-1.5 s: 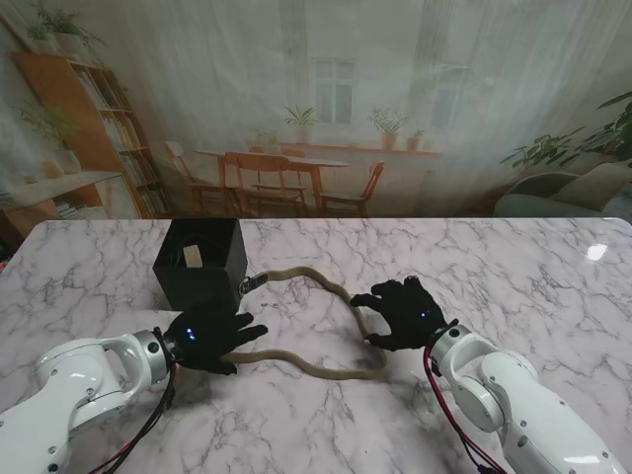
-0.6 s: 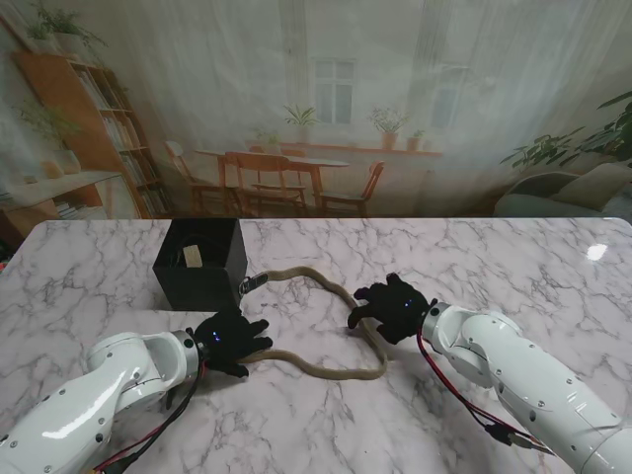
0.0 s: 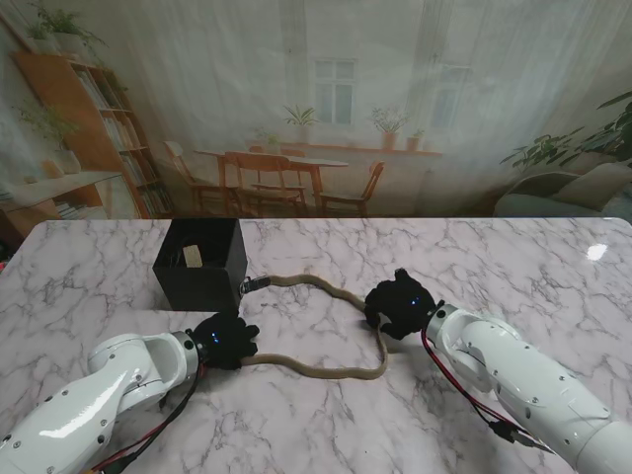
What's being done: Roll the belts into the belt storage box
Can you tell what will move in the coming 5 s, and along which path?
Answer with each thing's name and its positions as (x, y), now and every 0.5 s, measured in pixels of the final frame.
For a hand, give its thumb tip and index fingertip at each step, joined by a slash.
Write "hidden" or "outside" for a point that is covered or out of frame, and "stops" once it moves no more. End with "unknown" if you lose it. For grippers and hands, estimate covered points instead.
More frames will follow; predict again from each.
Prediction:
tan woven belt: (299, 338) (307, 348) (315, 359) (322, 368) (323, 368) (324, 368) (324, 369) (324, 369) (322, 368) (313, 368) (304, 369)
left hand: (240, 365)/(256, 349) (239, 366)/(253, 347) (238, 367)/(250, 345) (238, 368)/(249, 343) (247, 375)/(270, 342) (250, 369)/(269, 345) (247, 364)/(260, 348) (236, 363)/(250, 349) (219, 363)/(234, 348) (193, 362)/(209, 346) (169, 361)/(185, 345)
right hand: (381, 329)/(372, 325) (397, 347)/(389, 342) (413, 365)/(405, 360) (425, 385)/(418, 378) (436, 375)/(417, 359) (438, 363)/(404, 343) (430, 356)/(395, 344) (430, 356)/(422, 351) (436, 354)/(430, 344) (434, 359)/(429, 340) (432, 363)/(428, 336)

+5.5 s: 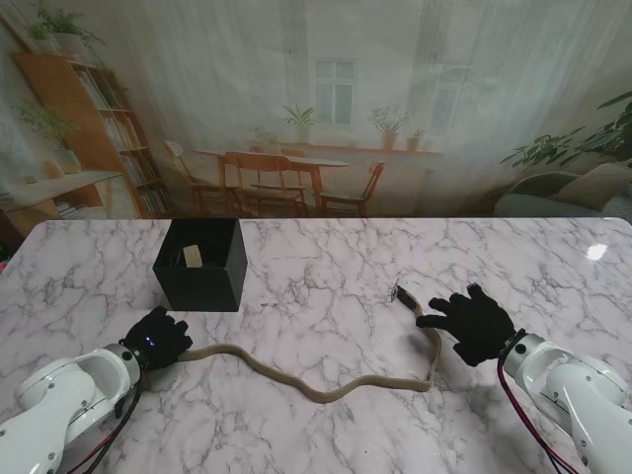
tan woven belt: (304, 369) (303, 369) (306, 365) (301, 355) stops
left hand: (175, 360)/(190, 344) (175, 361)/(191, 345) (169, 358)/(184, 341) (157, 357)/(173, 337) (168, 354)/(178, 332) (187, 347)/(191, 325) (203, 340)/(208, 317) (210, 337)/(216, 314) (219, 335)/(226, 314) (231, 331)/(237, 310) (235, 329)/(241, 307)
right hand: (455, 348)/(418, 322) (436, 355)/(425, 347) (445, 339)/(441, 327) (415, 365)/(420, 341) (443, 344)/(430, 322) (472, 338)/(444, 319) (465, 341)/(453, 330) (455, 344)/(452, 330) (447, 342)/(444, 327) (438, 334)/(433, 317) (467, 338)/(442, 334)

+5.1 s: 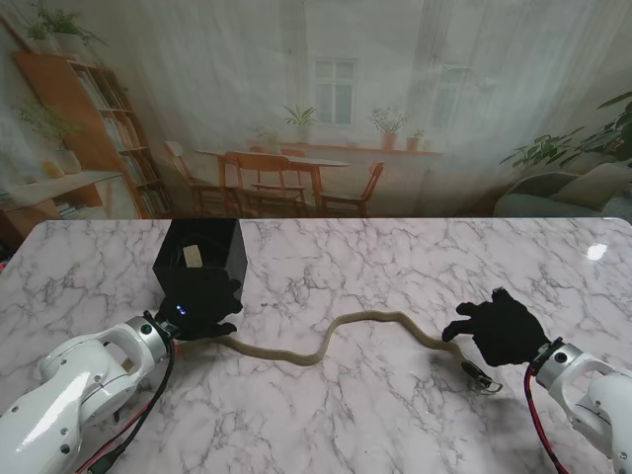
tan woven belt: (304, 352) (304, 352) (304, 352) (302, 350) (301, 349) (302, 348) (304, 348) (306, 348) (316, 348) (330, 351) (330, 350)
right hand: (474, 339)/(444, 338) (478, 354)/(446, 353) (470, 367)/(454, 357) (455, 365)/(450, 352) (443, 360)/(447, 348) (440, 358)/(446, 344) (440, 352)/(438, 334) (442, 347)/(422, 319) (437, 356)/(430, 343) (453, 367)/(440, 361) (445, 367)/(436, 356)

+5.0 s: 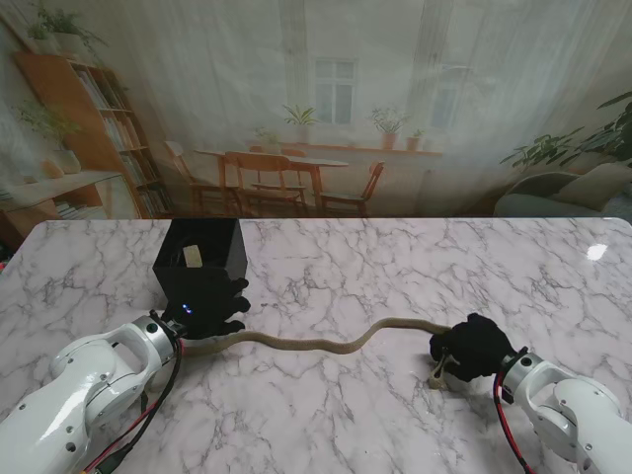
tan woven belt: (330, 350) (329, 350) (330, 355) (333, 354) (343, 352) (352, 351) (356, 350) (363, 349) (363, 348) (363, 351) (367, 352)
right hand: (445, 367)/(436, 356) (442, 376)/(433, 365) (433, 365)/(431, 348) (432, 356)/(412, 339) (434, 369)/(424, 355) (440, 380)/(426, 355) (443, 379)/(431, 354) (445, 366)/(436, 355) (444, 370)/(433, 360) (438, 372)/(432, 355) (433, 364)/(424, 350)

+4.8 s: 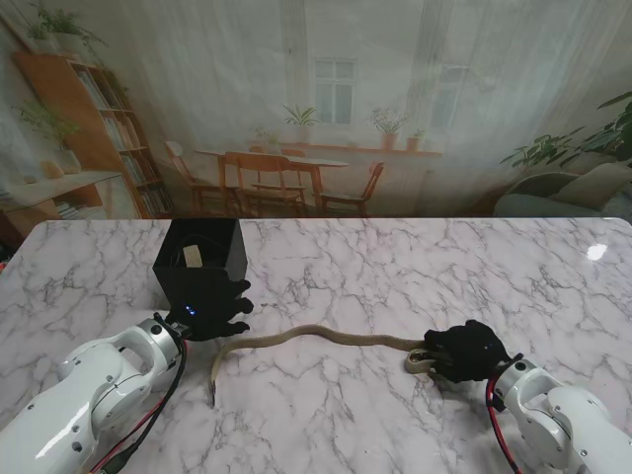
tan woven belt: (363, 353) (373, 351) (384, 351) (393, 350) (393, 350) (392, 350) (392, 351) (393, 354) (396, 356) (403, 356) (409, 364)
right hand: (433, 365)/(428, 346) (432, 363)/(418, 358) (432, 375)/(421, 363) (444, 371)/(427, 359) (442, 372)/(425, 361) (436, 376)/(421, 363) (430, 375)/(420, 360) (425, 371)/(420, 353) (423, 366)/(400, 334) (424, 364)/(414, 361) (433, 393)/(416, 371)

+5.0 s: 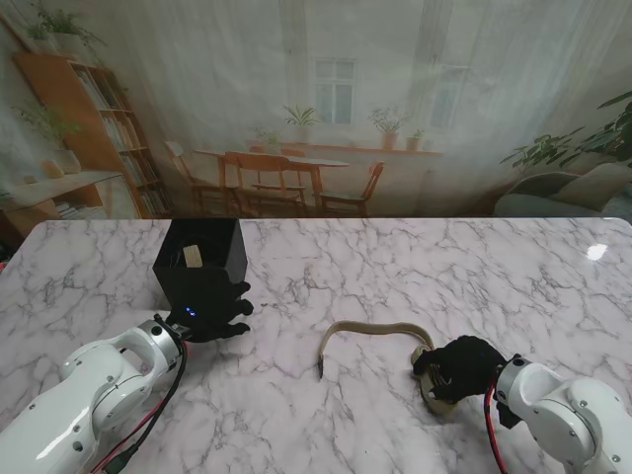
tan woven belt: (409, 364) (415, 359) (415, 356) (415, 358) (420, 363) (426, 365) (430, 364) (432, 365) (434, 369) (433, 366) (428, 365)
right hand: (433, 393)/(416, 371) (443, 380)/(422, 364) (443, 379)/(425, 365) (443, 384)/(428, 369) (440, 384)/(433, 365) (434, 379)/(427, 354) (429, 374)/(415, 354) (432, 374)/(413, 365) (442, 384)/(419, 370) stops

